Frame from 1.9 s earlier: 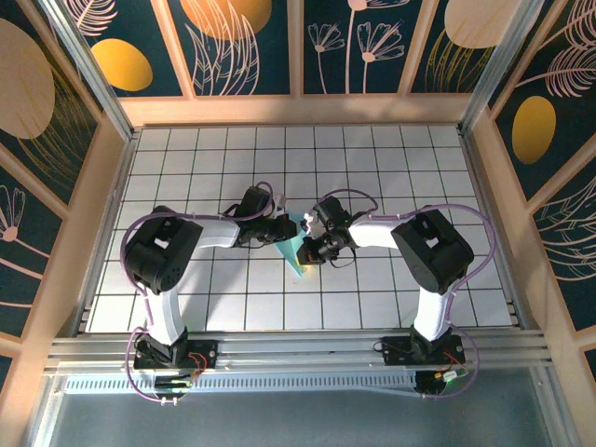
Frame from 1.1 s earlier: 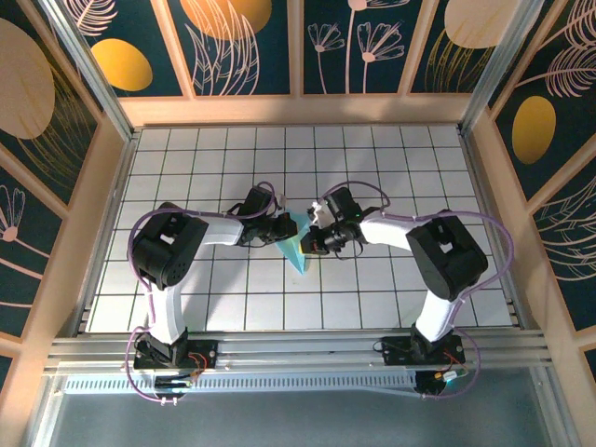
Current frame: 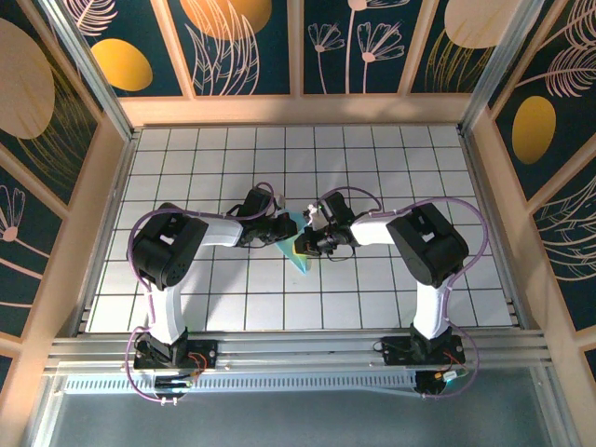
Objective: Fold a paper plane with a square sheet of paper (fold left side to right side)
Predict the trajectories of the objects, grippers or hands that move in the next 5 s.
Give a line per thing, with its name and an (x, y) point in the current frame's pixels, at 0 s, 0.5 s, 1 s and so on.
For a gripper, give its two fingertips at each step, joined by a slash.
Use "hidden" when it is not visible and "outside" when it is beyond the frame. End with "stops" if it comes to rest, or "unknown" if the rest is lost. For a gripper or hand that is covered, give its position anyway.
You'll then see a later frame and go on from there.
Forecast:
robot's right gripper: (294, 252)/(294, 252) (295, 256)/(295, 256) (298, 262)/(298, 262) (298, 263)/(298, 263) (299, 270)/(299, 270) (301, 273)/(301, 273) (304, 269)/(304, 269) (294, 253)/(294, 253) (293, 249)/(293, 249) (294, 254)/(294, 254) (300, 266)/(300, 266)

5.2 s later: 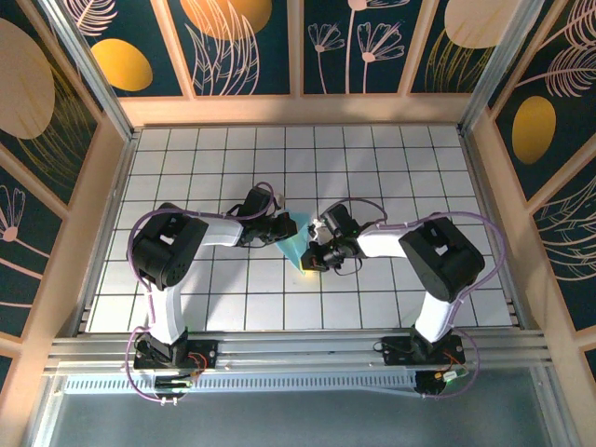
light blue folded paper: (293, 238) (292, 238) (292, 237) (292, 217) (293, 194) (295, 175) (299, 173) (304, 172) (306, 171) (303, 172) (298, 178)
robot's left gripper: (295, 231)/(295, 231) (290, 220)/(297, 218) (262, 209)/(273, 204) (260, 211)/(272, 205) (265, 173)/(274, 171) (290, 176)/(294, 177) (296, 177)/(296, 177) (299, 173)/(299, 173) (305, 173)/(305, 173) (304, 173)/(306, 174) (256, 165)/(273, 165)
robot's right gripper: (302, 269)/(302, 269) (305, 242)/(311, 243) (301, 240)/(307, 242) (300, 236)/(300, 236) (316, 185)/(316, 185) (308, 182)/(308, 182) (305, 185)/(306, 184) (317, 199)/(324, 193) (305, 206)/(309, 201) (310, 193)/(311, 192) (311, 187)/(312, 187)

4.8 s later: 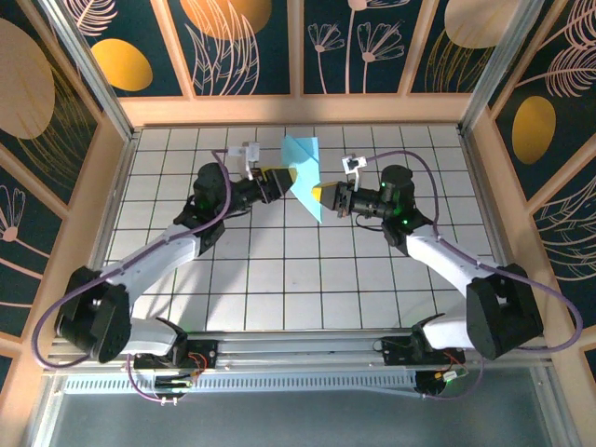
light blue folded paper: (302, 173) (290, 186) (301, 212) (306, 219) (306, 220) (306, 219) (301, 220) (293, 225) (297, 234) (299, 240) (300, 242)
robot's left gripper: (285, 170)/(295, 171) (213, 173)/(235, 167) (197, 180)/(220, 172) (217, 186)/(241, 179) (260, 220)/(277, 211) (280, 214)/(292, 205) (280, 204)/(280, 204) (285, 205)/(285, 205) (289, 213)/(289, 213) stops
robot's right gripper: (313, 191)/(313, 191) (299, 194)/(299, 194) (310, 227)/(314, 221) (310, 216)/(330, 206) (353, 193)/(374, 199) (367, 189)/(384, 197) (370, 197)/(381, 204) (332, 219)/(343, 220) (307, 238)/(316, 236) (305, 232)/(310, 230) (308, 222)/(309, 221)

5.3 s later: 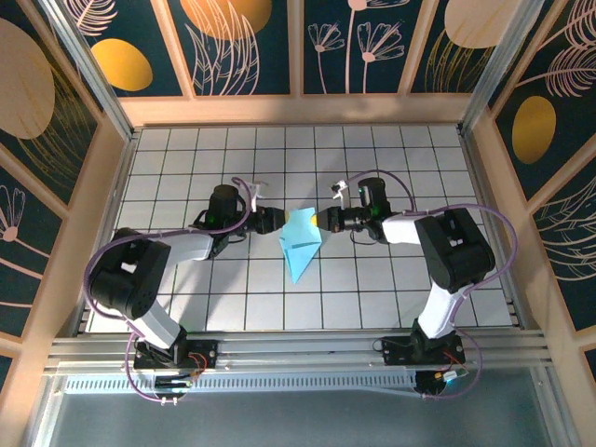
light blue folded paper: (301, 241) (307, 238) (307, 238) (309, 239) (314, 239) (321, 236) (325, 232) (329, 231) stops
robot's left gripper: (280, 214)/(288, 215) (293, 231)/(307, 238) (306, 251)/(321, 262) (303, 253)/(312, 259) (305, 255)/(305, 255) (311, 248)/(311, 248) (321, 246)/(321, 246) (326, 246)/(326, 246) stops
robot's right gripper: (312, 220)/(312, 220) (320, 220)/(320, 220) (321, 223)/(321, 223) (322, 224)/(322, 224) (331, 218)/(334, 221) (360, 211)/(367, 215) (359, 221)/(365, 225) (354, 223)/(359, 227) (341, 226)/(347, 231) (336, 224)/(342, 228) (332, 225)/(337, 229)

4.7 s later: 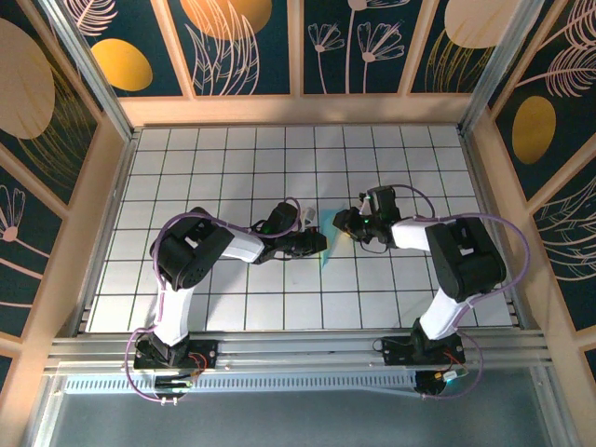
robot's left gripper: (328, 246)/(328, 246) (328, 247)/(328, 246) (322, 245)/(327, 243) (318, 238)/(322, 236) (318, 237)/(322, 235) (317, 233)/(323, 230) (321, 236)/(325, 234) stops

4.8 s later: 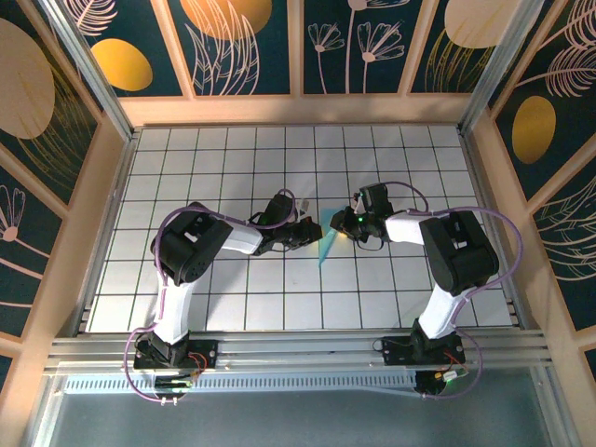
robot's left gripper: (322, 235)/(322, 235) (322, 235)/(322, 235) (322, 235)/(322, 235) (321, 235)/(321, 235) (321, 235)/(321, 235) (315, 232)/(321, 230) (324, 231)/(326, 230) (328, 243)/(329, 242) (327, 245)/(327, 245) stops

